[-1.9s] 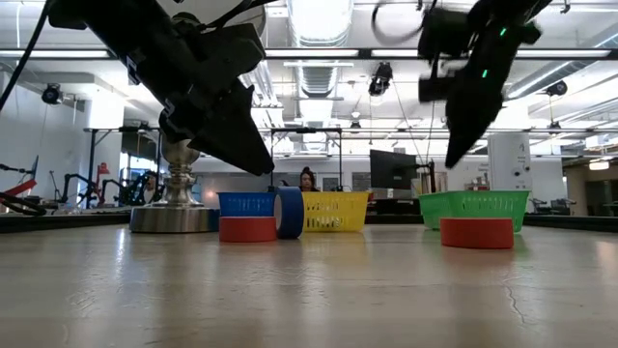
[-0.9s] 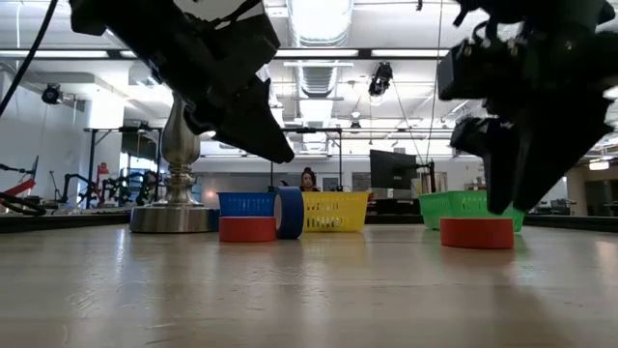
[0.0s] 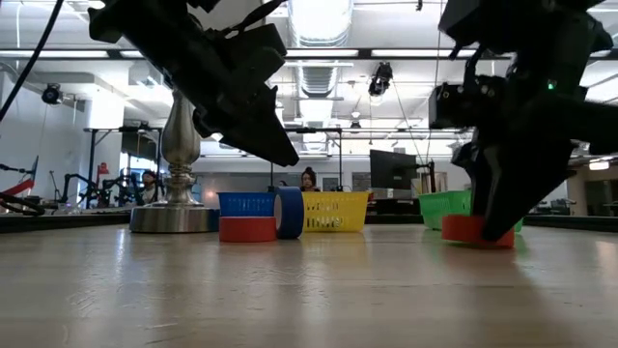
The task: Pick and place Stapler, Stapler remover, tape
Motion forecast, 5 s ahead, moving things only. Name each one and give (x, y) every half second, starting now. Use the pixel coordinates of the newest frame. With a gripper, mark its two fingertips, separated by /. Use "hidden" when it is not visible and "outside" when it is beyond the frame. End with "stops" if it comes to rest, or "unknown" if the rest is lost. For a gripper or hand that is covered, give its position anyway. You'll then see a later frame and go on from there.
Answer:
red tape roll: (478, 231) (489, 226) (479, 145) (483, 155) (487, 202) (485, 219) stops
robot's left gripper: (288, 161)/(296, 160) (288, 161)/(296, 160) (288, 161)/(297, 159) (289, 160)/(298, 159) (289, 160)/(298, 159) (289, 160)/(298, 159) (289, 160)/(298, 159) (286, 164)/(295, 162) (256, 198)/(263, 200) (251, 211)/(256, 212) (256, 211)/(260, 212)
robot's right gripper: (491, 242)/(479, 238) (501, 246)/(496, 244) (488, 142)/(485, 142) (469, 163)/(471, 162) (473, 204)/(475, 203) (474, 210)/(478, 206) (461, 174)/(466, 175) (424, 158)/(427, 162) (400, 173)/(403, 177) (359, 144)/(365, 154) (313, 158)/(322, 170)

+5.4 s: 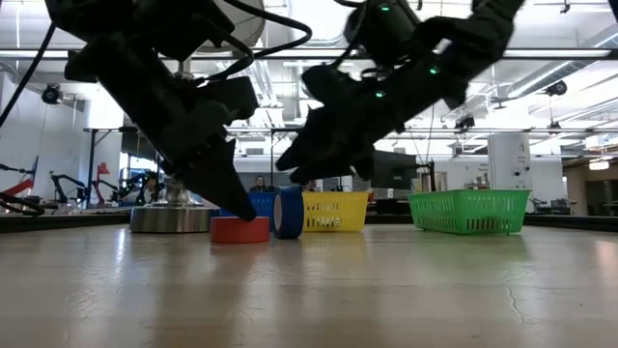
blue tape roll: (289, 213) (298, 213) (306, 214) (312, 214) (319, 214) (326, 214) (339, 201) (393, 138) (451, 152) (448, 190) (442, 197)
robot's right gripper: (280, 169)/(292, 179) (262, 181)/(278, 187) (269, 204)/(285, 203) (293, 188)/(311, 191) (299, 195)/(317, 195) (315, 197)/(335, 200) (324, 203)/(331, 202) (389, 129)/(391, 128) (445, 147)/(449, 143) (444, 180)/(447, 173) (435, 170)/(439, 159)

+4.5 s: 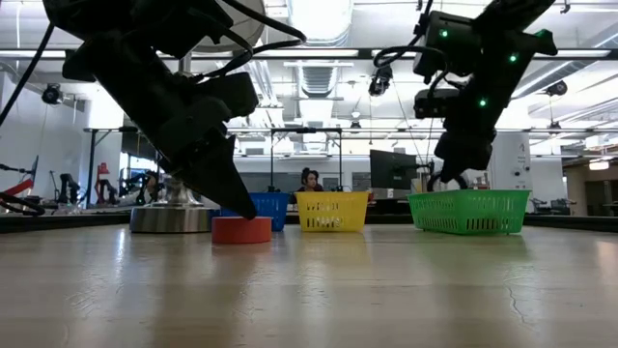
red tape roll: (241, 230) (241, 230) (245, 230) (247, 230) (258, 225) (274, 215) (287, 199) (291, 190) (306, 194) (322, 198) (374, 172)
robot's left gripper: (252, 214)/(255, 215) (252, 214)/(255, 215) (249, 217)/(252, 217) (248, 221)/(250, 223) (255, 223)/(255, 224) (289, 198)/(288, 196) (289, 188)/(286, 184) (290, 177)/(286, 171) (298, 165)/(293, 159) (312, 156)/(308, 147) (315, 165)/(314, 158)
robot's right gripper: (444, 180)/(447, 173) (435, 170)/(439, 159) (390, 120)/(397, 123) (357, 122)/(356, 129) (333, 131)/(331, 135) (338, 174)/(319, 173) (318, 193)/(289, 179) (324, 196)/(295, 182) (323, 194)/(302, 183) (317, 191)/(309, 188) (407, 200)/(401, 200)

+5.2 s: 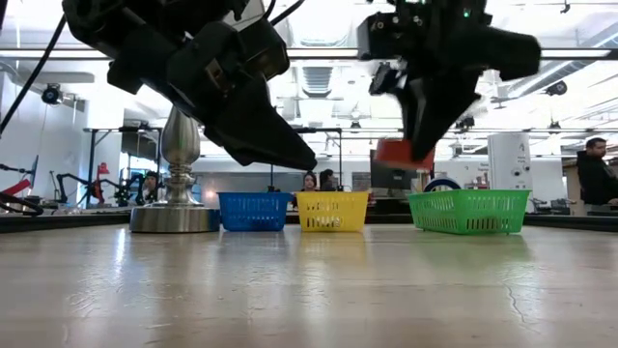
red tape roll: (405, 155) (443, 140) (452, 158) (460, 176) (468, 193) (468, 193) (481, 195) (496, 195) stops
green plastic basket: (469, 212) (469, 212) (468, 212) (466, 212) (464, 212) (464, 212) (472, 212) (483, 212) stops
robot's left gripper: (315, 166)/(314, 160) (310, 172)/(310, 165) (311, 172)/(310, 165) (311, 172)/(310, 165) (311, 172)/(310, 165) (311, 172)/(310, 165) (311, 172)/(310, 165) (311, 172)/(310, 165) (311, 172)/(310, 165) (311, 172)/(310, 165) (306, 136)/(306, 131)
robot's right gripper: (417, 160)/(412, 159) (445, 141)/(444, 141) (469, 194)/(469, 192) (474, 195)/(472, 194) (478, 182)/(474, 180) (451, 163)/(451, 159) (462, 179)/(461, 175) (482, 178)/(481, 175) (486, 177)/(485, 175) (481, 151)/(480, 149) (456, 130)/(455, 129)

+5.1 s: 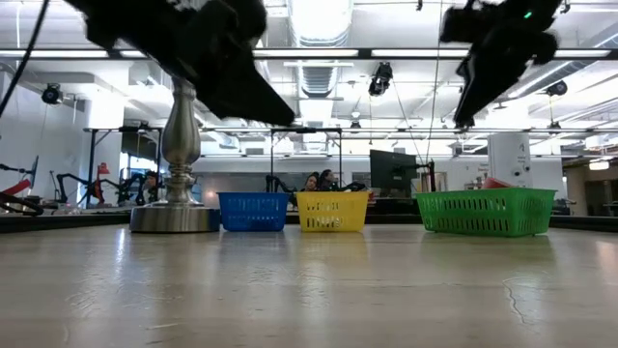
silver table lamp with white shade: (182, 116) (167, 113) (160, 112) stops
robot's left gripper: (297, 126)/(298, 122) (228, 75)/(228, 74) (183, 83)/(183, 83) (164, 101)/(164, 101) (151, 93)/(151, 93) (133, 82)/(133, 82) stops
robot's right gripper: (459, 123)/(458, 123) (469, 45)/(469, 45) (494, 41)/(494, 41) (504, 58)/(504, 58) (512, 78)/(512, 78) (511, 89)/(511, 89) (511, 96)/(511, 96) (510, 92)/(510, 92) (509, 76)/(509, 76) stops

